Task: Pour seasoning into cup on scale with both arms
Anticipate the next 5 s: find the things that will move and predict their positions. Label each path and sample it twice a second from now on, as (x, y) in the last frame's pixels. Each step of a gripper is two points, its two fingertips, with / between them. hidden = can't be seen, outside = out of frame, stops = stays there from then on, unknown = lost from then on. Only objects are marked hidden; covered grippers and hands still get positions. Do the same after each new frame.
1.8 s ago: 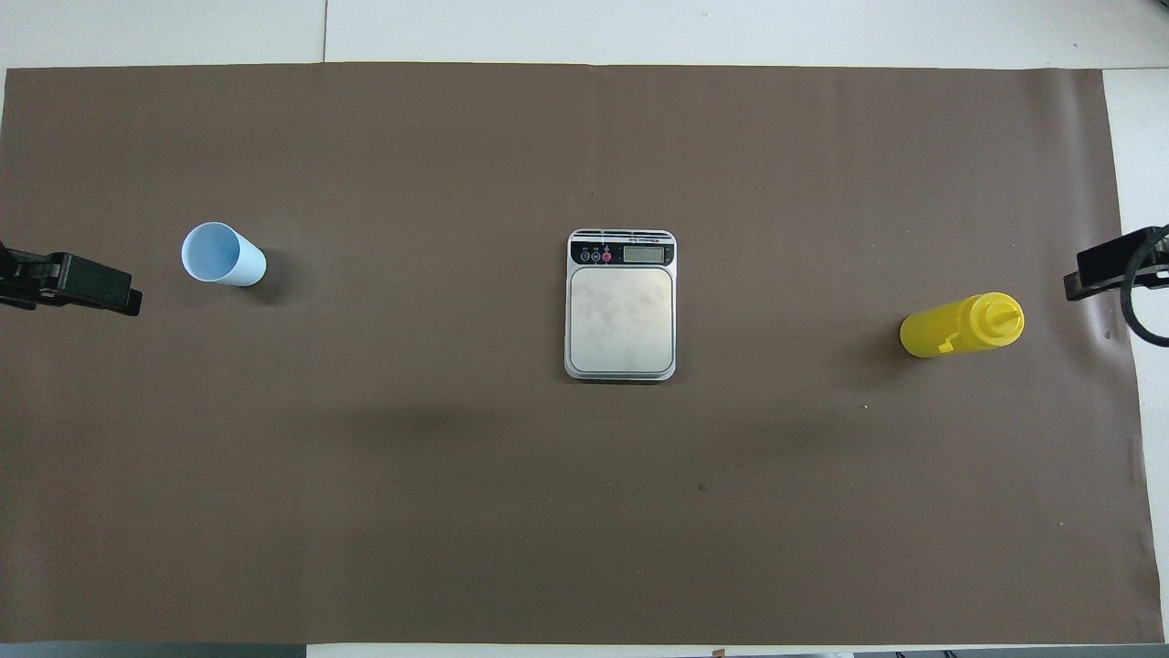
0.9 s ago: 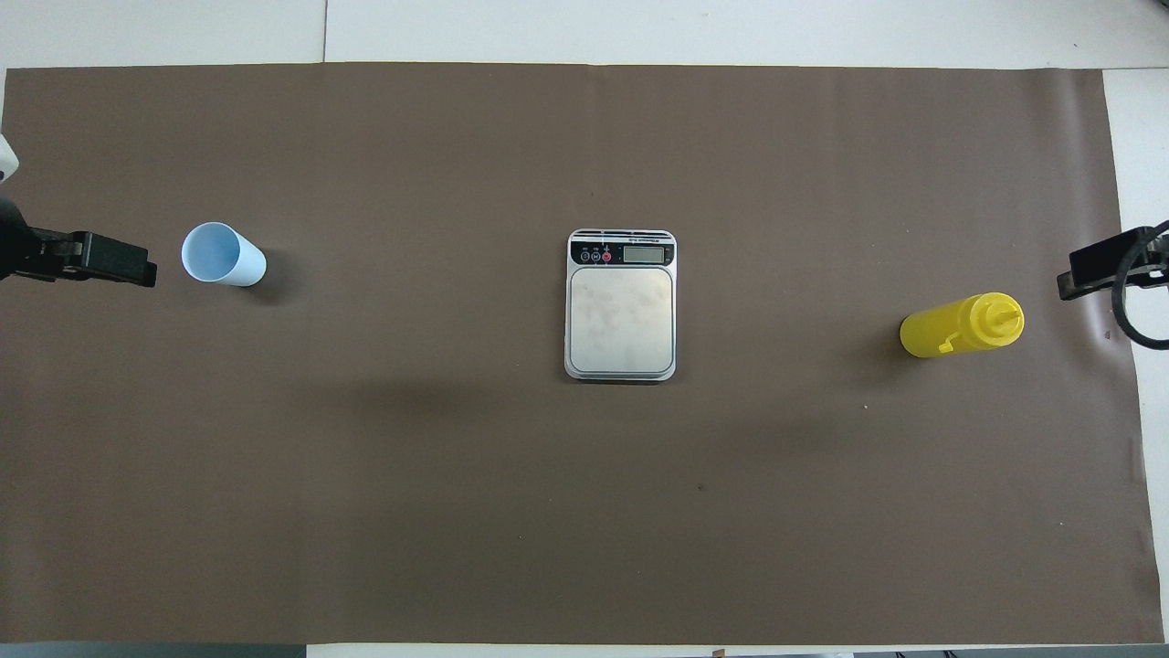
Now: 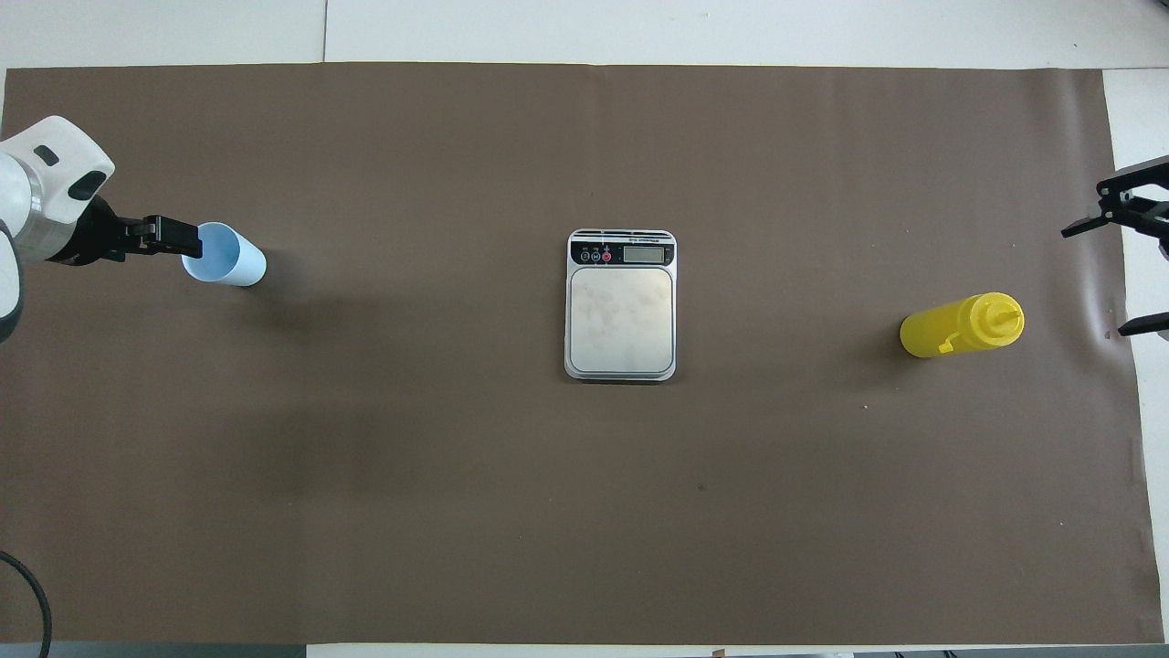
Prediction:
light blue cup: (225, 254) (225, 254) (221, 259) (253, 262) (382, 269) (539, 284) (608, 294) (621, 295) stops
robot's left gripper: (192, 246)/(119, 250) (214, 252)/(148, 258) (211, 262)/(185, 264) (191, 273)/(189, 273) (371, 275)/(368, 276) (528, 288)/(525, 289) (587, 309)/(584, 309) (599, 301)/(597, 302) (604, 302)/(591, 306) (620, 282)/(551, 304) (501, 277)/(429, 297)
robot's right gripper: (1129, 322)/(1075, 232) (1116, 327)/(1106, 235) (1089, 328)/(1079, 246) (1056, 357)/(1034, 285) (1025, 342)/(1005, 274) (995, 354)/(975, 290) (992, 364)/(973, 298) (967, 356)/(951, 291) (960, 355)/(945, 289) (947, 343)/(938, 298) (943, 336)/(935, 293)

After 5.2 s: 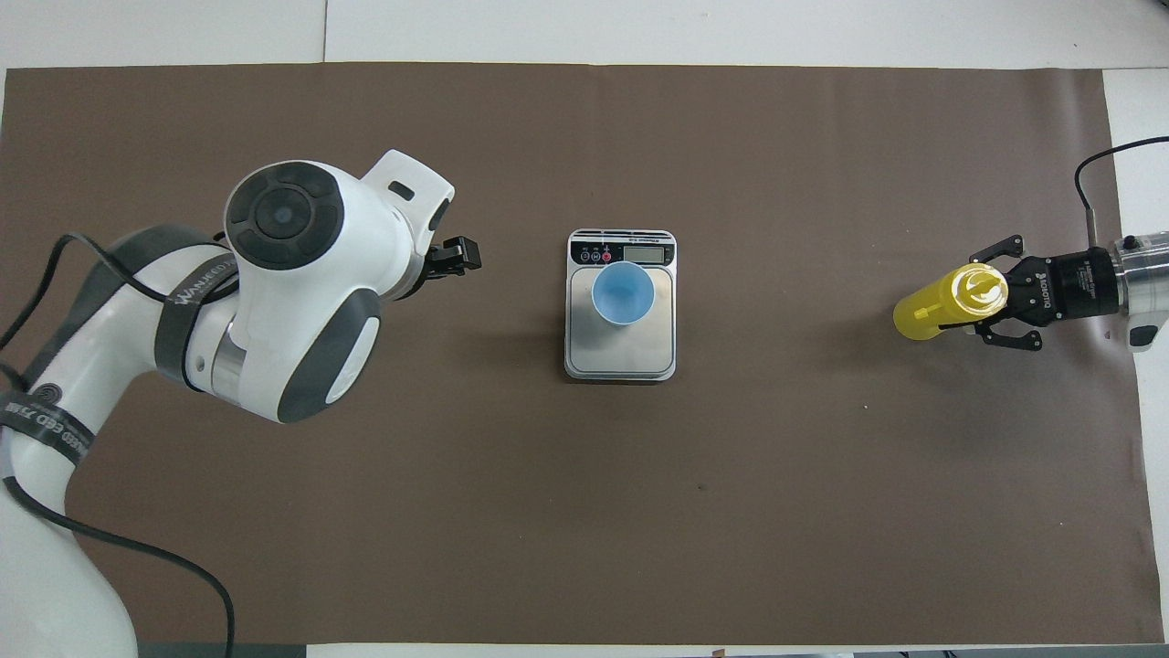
yellow squeeze bottle: (950, 302) (920, 258) (861, 247) (791, 265) (765, 276) (765, 269) (766, 266) (769, 277) (773, 289) (754, 302) (733, 314)
robot's left gripper: (453, 262)/(380, 279) (296, 250)/(216, 257) (212, 254)/(126, 259) (157, 254)/(59, 257) (159, 273)/(62, 278) (145, 274)/(50, 282) stops
robot's right gripper: (939, 322)/(932, 287) (913, 282)/(910, 247) (861, 272)/(861, 239) (789, 290)/(790, 257) (791, 298)/(790, 265) (787, 295)/(787, 262) (795, 273)/(797, 238) (815, 290)/(814, 256) (814, 304)/(811, 271) (789, 320)/(784, 287) (765, 332)/(760, 300)

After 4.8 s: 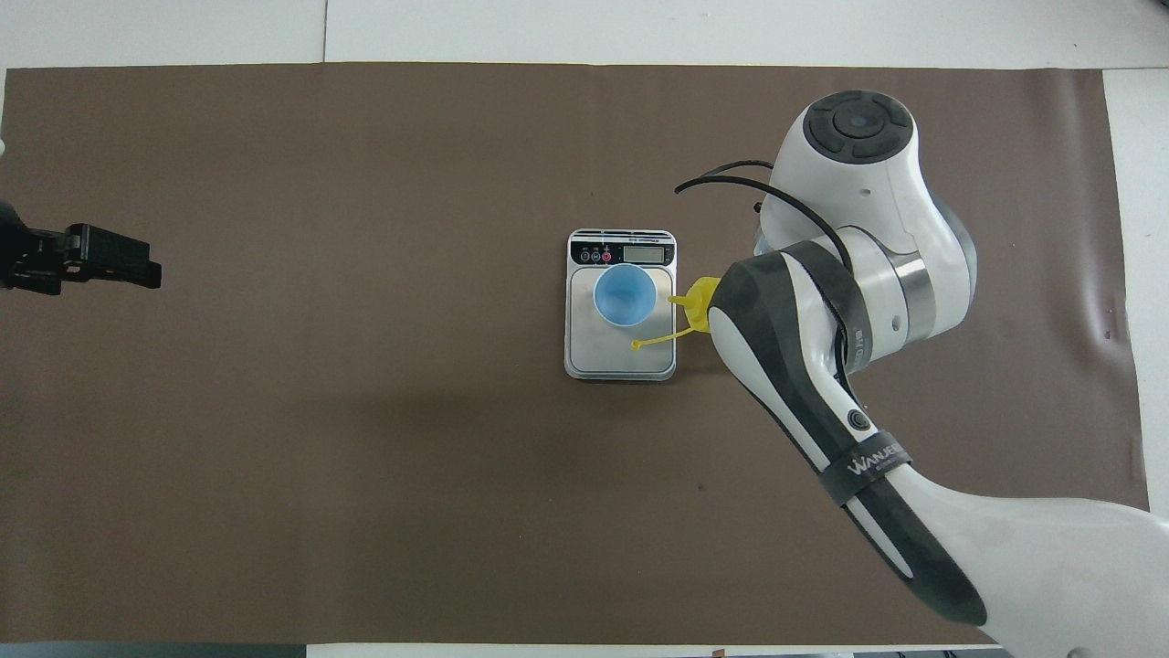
yellow squeeze bottle: (738, 311) (728, 318) (740, 319) (751, 316) (756, 303) (756, 302) (761, 302) (757, 295) (761, 293) (819, 278) (955, 271)
robot's right gripper: (772, 328)/(767, 295) (760, 329)/(755, 297) (759, 327)/(753, 295) (757, 335)/(751, 303) (766, 318)/(761, 286) (767, 319)/(763, 287) (776, 320)/(770, 288) (768, 310)/(763, 278) (767, 306)/(763, 274) (822, 295)/(811, 261) (962, 303)/(942, 265)

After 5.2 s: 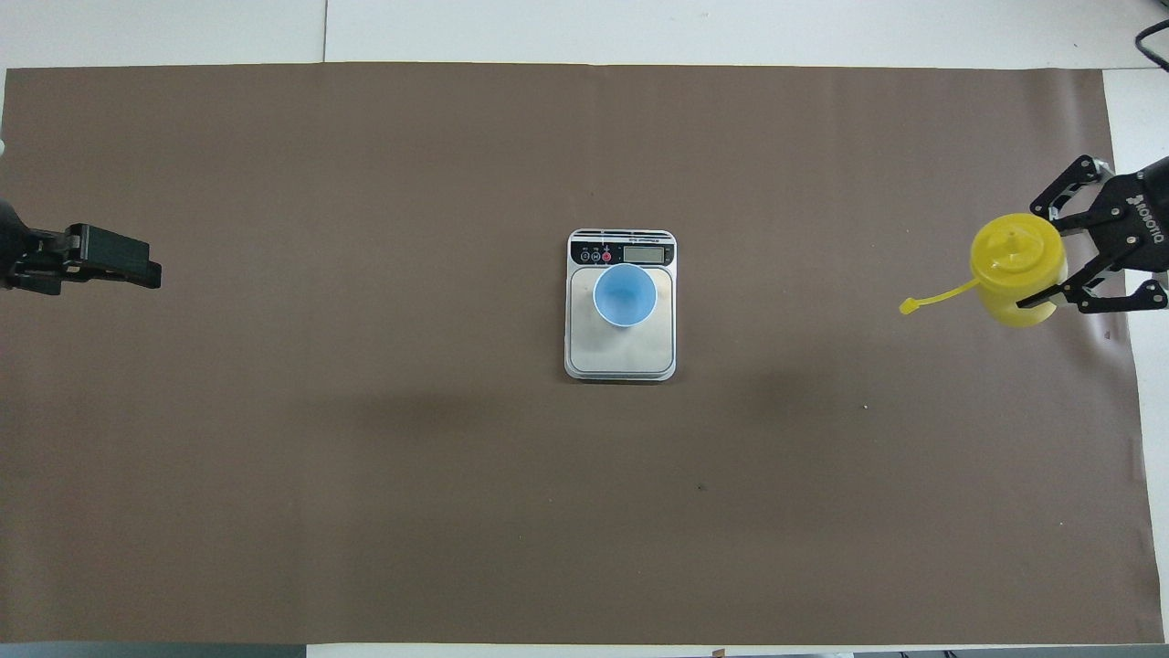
yellow squeeze bottle: (1017, 269) (1041, 252) (987, 255) (953, 286) (937, 303) (932, 311) stops
robot's left gripper: (148, 274)/(53, 282) (148, 274)/(53, 282) (148, 274)/(53, 282) (149, 273)/(54, 280) (130, 265)/(30, 269) stops
robot's right gripper: (1021, 300)/(1002, 259) (1023, 281)/(1021, 238) (964, 280)/(969, 242) (929, 307)/(935, 273) (916, 322)/(923, 290) (913, 327)/(920, 296) (924, 340)/(939, 275) (1007, 341)/(1008, 263) (1033, 337)/(1015, 249) (1038, 321)/(994, 243) (1104, 327)/(1015, 289)

